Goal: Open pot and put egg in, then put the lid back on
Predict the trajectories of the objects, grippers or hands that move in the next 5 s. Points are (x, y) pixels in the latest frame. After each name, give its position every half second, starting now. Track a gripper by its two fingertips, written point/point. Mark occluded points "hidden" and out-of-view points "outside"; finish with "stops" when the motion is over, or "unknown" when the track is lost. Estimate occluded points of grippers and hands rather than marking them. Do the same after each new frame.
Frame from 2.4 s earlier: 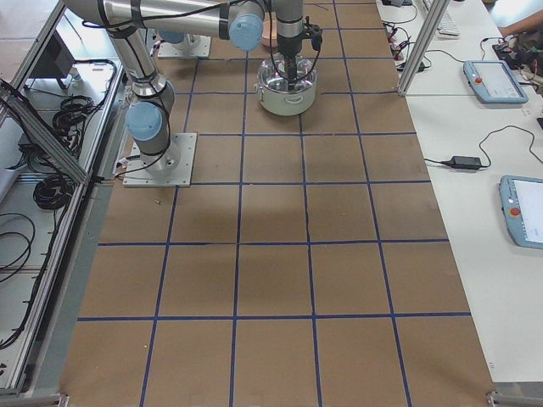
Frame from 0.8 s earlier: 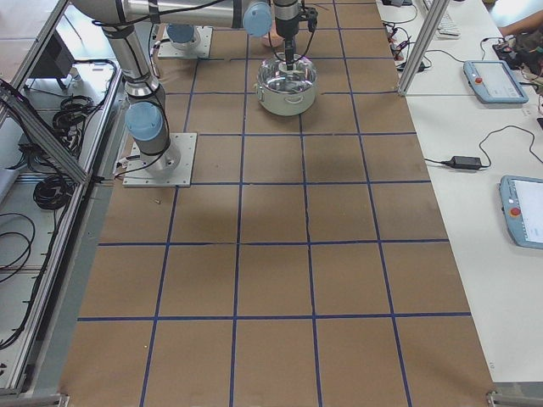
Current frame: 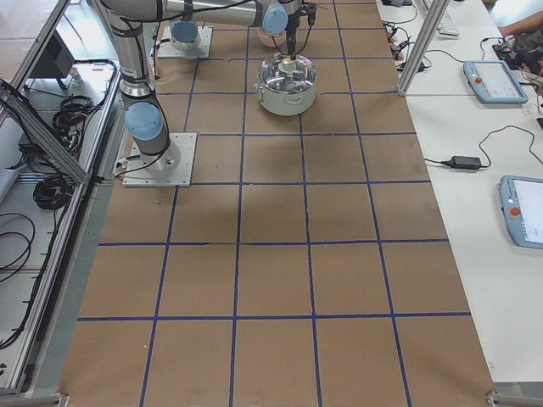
glass pot lid: (287, 73) (287, 73) (287, 73) (287, 73) (290, 69) (293, 71) (293, 82) (292, 94) (291, 100) stops
robot's left gripper: (272, 22)/(274, 32) (272, 24)/(274, 34) (271, 26)/(273, 36) (271, 28)/(273, 38) (270, 30)/(272, 39) (270, 31)/(272, 40) (271, 34)/(271, 39) (271, 34)/(272, 39) (274, 32)/(275, 36) (283, 15)/(284, 20) (290, 15)/(290, 21)
robot's right gripper: (294, 44)/(293, 59) (289, 55)/(289, 69) (289, 58)/(289, 69) (291, 60)/(291, 69) (295, 57)/(295, 64) (299, 56)/(301, 64) (299, 65)/(301, 73) (298, 79)/(301, 88) (297, 87)/(300, 96) stops

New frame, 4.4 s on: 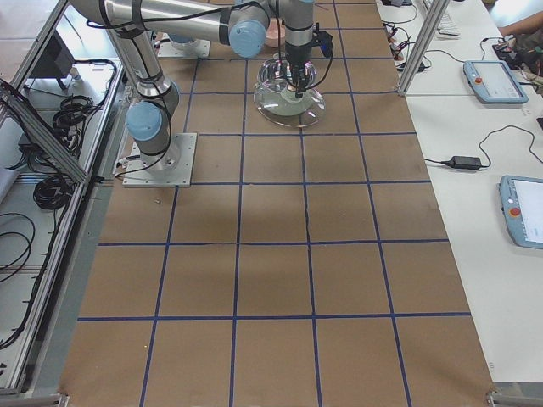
glass pot lid: (289, 103) (289, 103) (288, 103) (287, 103) (286, 103) (285, 103) (285, 103) (285, 103) (286, 102) (286, 97) (285, 84)
robot's left gripper: (281, 20)/(281, 25) (288, 13)/(288, 18) (294, 28)/(295, 34) (293, 55)/(294, 61) (289, 70)/(289, 76) (288, 78)/(288, 84) (286, 80)/(286, 86) (285, 80)/(285, 86) (286, 72)/(286, 82) (287, 45)/(289, 57) (287, 7)/(291, 18)
robot's right gripper: (296, 88)/(299, 97) (296, 88)/(299, 97) (295, 89)/(299, 98) (290, 90)/(293, 99) (287, 91)/(289, 100) (288, 90)/(289, 99) (293, 89)/(293, 98) (294, 88)/(294, 98) (293, 89)/(294, 98) (294, 85)/(294, 94) (291, 63)/(290, 72)

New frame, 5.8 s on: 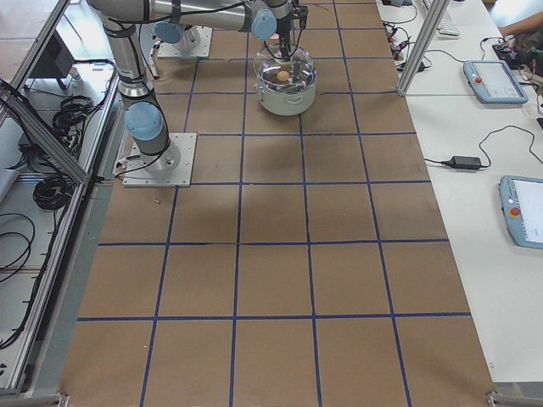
robot's right gripper: (288, 53)/(288, 61) (288, 57)/(288, 65) (288, 59)/(288, 66) (288, 59)/(289, 67) (290, 59)/(291, 67) (291, 59)/(292, 67) (290, 60)/(292, 67) (291, 60)/(291, 67) (291, 57)/(292, 69) (298, 56)/(300, 70) (304, 57)/(304, 73)

